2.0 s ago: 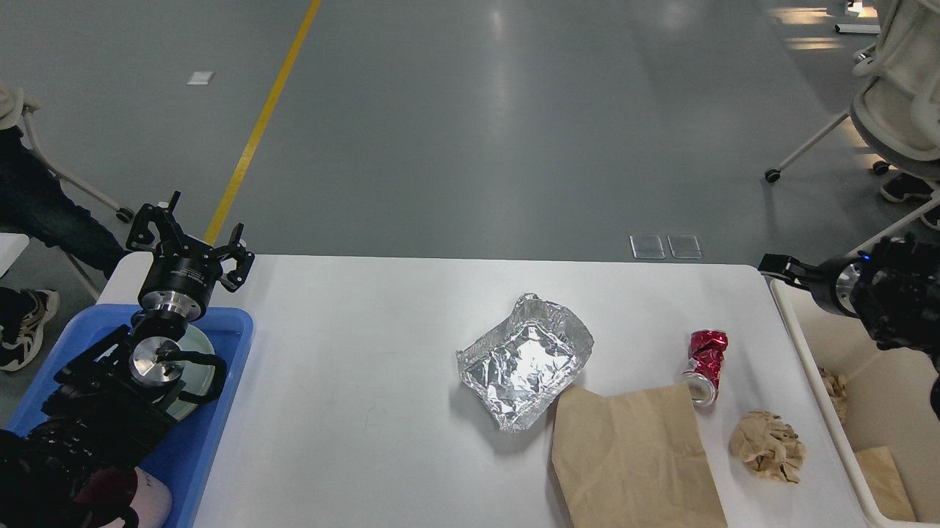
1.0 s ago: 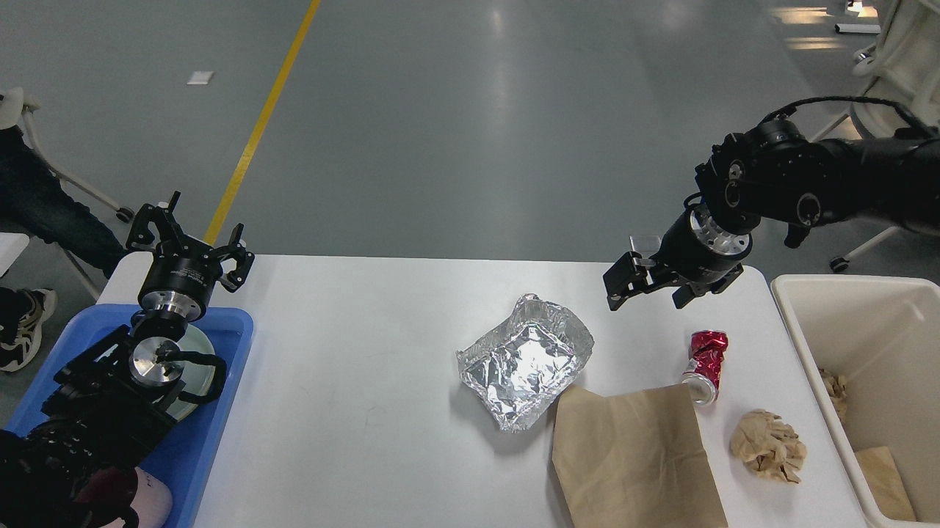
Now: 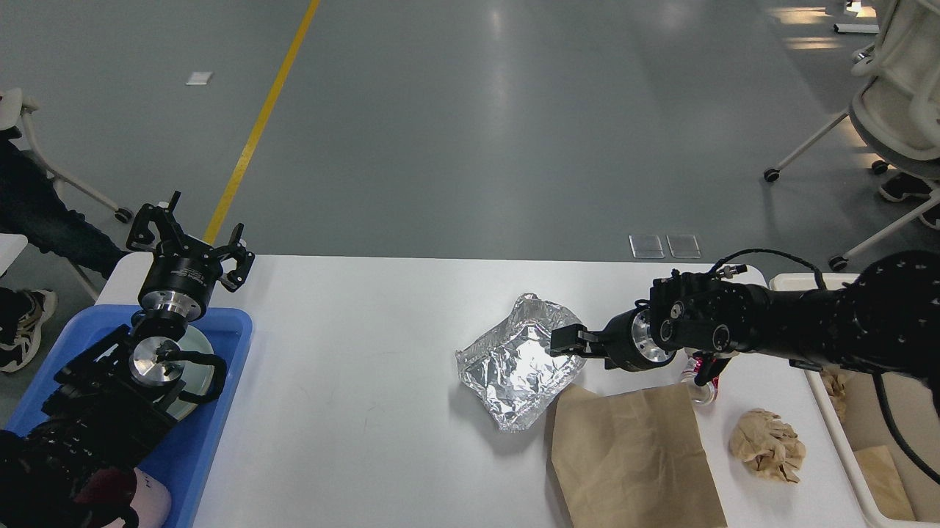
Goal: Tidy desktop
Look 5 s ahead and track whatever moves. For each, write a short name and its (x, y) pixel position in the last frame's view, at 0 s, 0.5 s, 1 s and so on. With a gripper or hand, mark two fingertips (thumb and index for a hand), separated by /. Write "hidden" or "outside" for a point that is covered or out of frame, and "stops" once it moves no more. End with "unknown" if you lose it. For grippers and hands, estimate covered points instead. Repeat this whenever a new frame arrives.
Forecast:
aluminum foil tray: (524, 361) (524, 361) (521, 361) (530, 346) (605, 259) (742, 198) (861, 300) (898, 391) (869, 425) (859, 436) (859, 436)
flat brown paper bag: (636, 462) (636, 462) (636, 462) (657, 468) (665, 471) stops
hand on the left: outside (21, 177)/(34, 189) (44, 190)/(63, 202) (47, 192)/(65, 204) (57, 200)/(73, 215) (72, 212)/(86, 229) (76, 216)/(92, 230) outside outside outside outside
robot's right gripper: (554, 348)/(605, 359) (548, 353)/(589, 363) (569, 368)/(569, 368) (563, 362)/(563, 362) (648, 233)/(648, 233) (774, 174)/(774, 174) (930, 304)/(930, 304) outside (892, 328)/outside (733, 288)/(798, 287) (710, 353)/(784, 336)

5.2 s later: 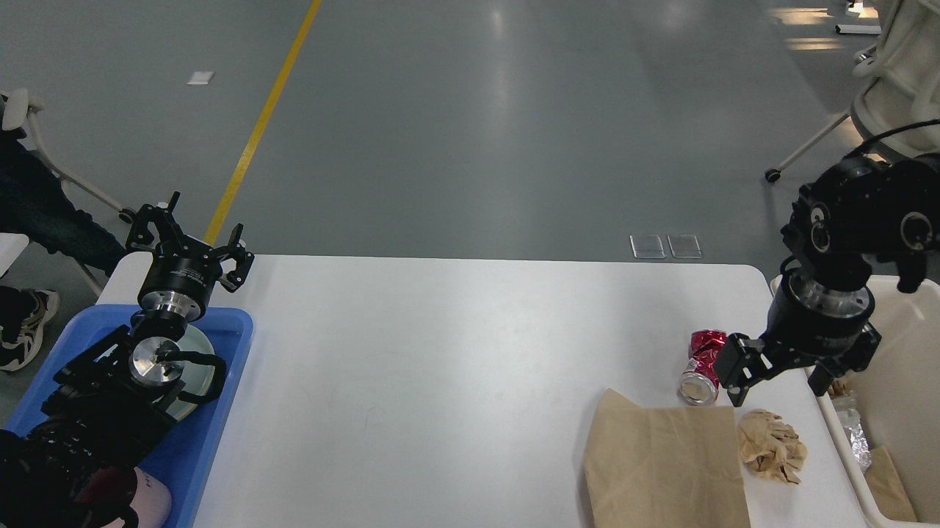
flat brown paper bag: (665, 471) (665, 471) (665, 471) (657, 461) (648, 449) (656, 347) (728, 317) (819, 372) (873, 404) stops
robot's right gripper: (727, 382)/(801, 369) (733, 477)/(805, 473) (696, 503)/(763, 504) (701, 496)/(701, 496) (681, 464)/(681, 464) (680, 372)/(680, 372) (810, 250)/(810, 250) outside (902, 307)/outside (741, 236)/(813, 243) (687, 272)/(760, 273)

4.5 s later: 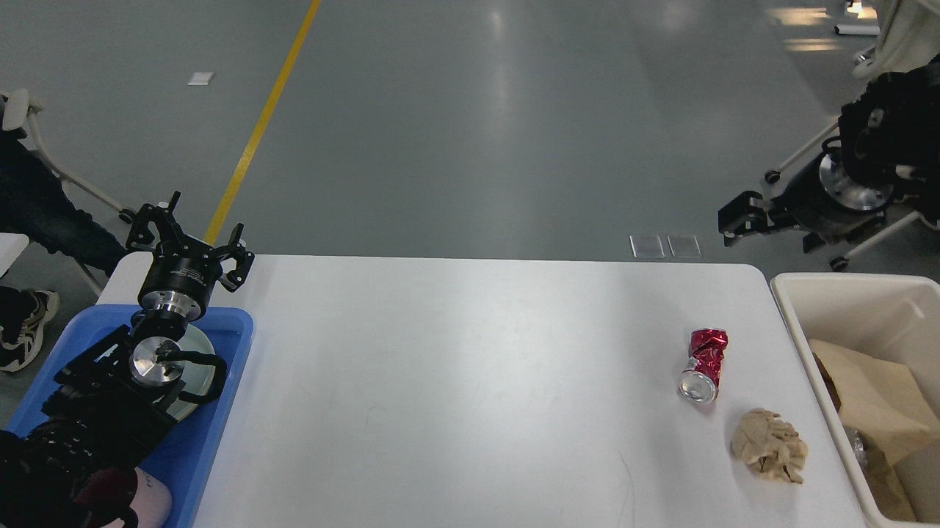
crushed red can: (703, 367) (703, 367) (703, 367) (703, 367) (705, 377) (738, 308) (801, 232) hidden hidden hidden hidden
robot's right gripper: (737, 237)/(809, 243) (686, 276)/(757, 278) (664, 343)/(722, 347) (690, 359)/(733, 361) (708, 375)/(708, 375) (728, 314)/(728, 314) (772, 221)/(772, 221) (911, 298)/outside (898, 351)/outside (764, 280)/(828, 295) (717, 289)/(794, 289)

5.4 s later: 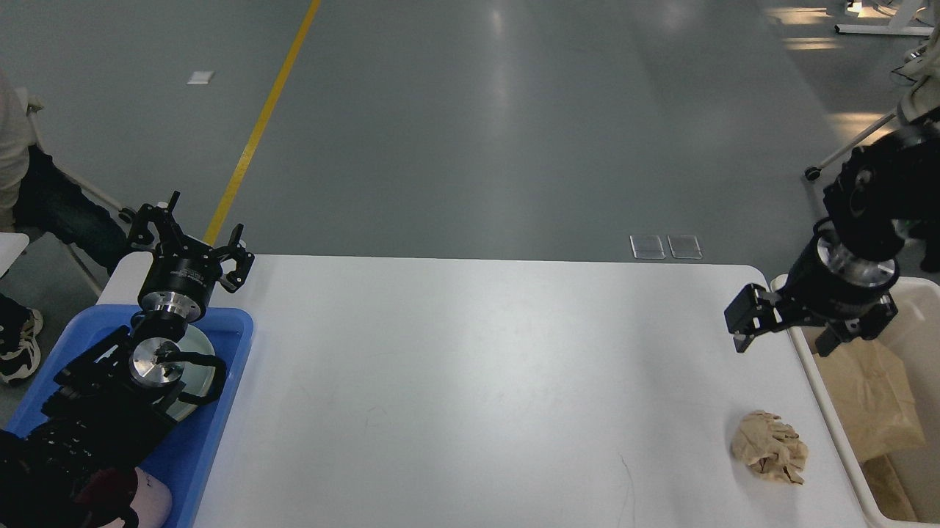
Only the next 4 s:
crumpled brown paper ball: (768, 446) (768, 446) (773, 447) (780, 454) (774, 336) (816, 248) (911, 295) (896, 364) hidden
hand on the left: outside (66, 173)/(60, 188) (135, 84)/(143, 97) (133, 178)/(129, 193) (321, 142)/(314, 152) (402, 147)/(395, 158) (490, 176)/(484, 188) (534, 203)/(523, 217) (600, 188)/(583, 200)
hand on the right: outside outside (137, 48)/(143, 63) (165, 63)/(175, 67) (295, 62)/(301, 69) (458, 65)/(462, 72) (563, 72)/(568, 80) (660, 151)/(665, 158) (848, 276)/(858, 284)
robot's right gripper: (738, 343)/(814, 346) (748, 415)/(816, 422) (752, 424)/(810, 432) (776, 446)/(776, 446) (762, 352)/(762, 352) (777, 209)/(777, 209) (918, 281)/(930, 285) (905, 320)/outside (889, 265)/(922, 316)

